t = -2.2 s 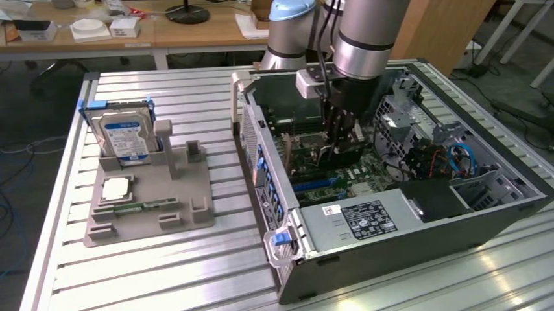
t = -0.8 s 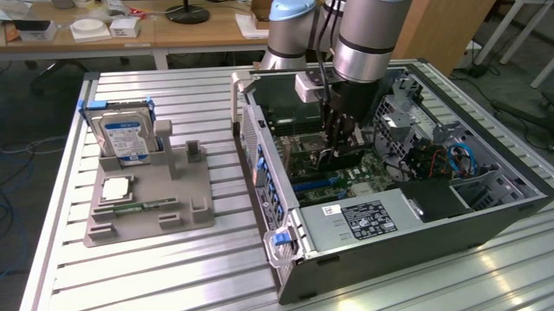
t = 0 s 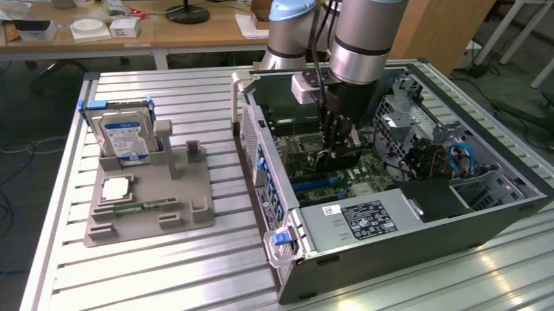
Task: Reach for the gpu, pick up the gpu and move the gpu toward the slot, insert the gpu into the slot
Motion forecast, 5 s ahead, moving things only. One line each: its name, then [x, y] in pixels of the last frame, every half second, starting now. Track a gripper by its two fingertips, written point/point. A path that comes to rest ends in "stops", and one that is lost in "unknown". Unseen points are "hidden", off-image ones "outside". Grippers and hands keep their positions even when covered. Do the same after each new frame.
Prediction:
graphics card: [325, 162] [324, 163] [323, 165] [322, 166] [321, 167] [319, 169] stops
gripper: [327, 156]/[331, 162] [327, 157]/[330, 164] [325, 159]/[329, 165] [323, 160]/[327, 166] [322, 161]/[325, 167] [320, 162]/[324, 169] stops

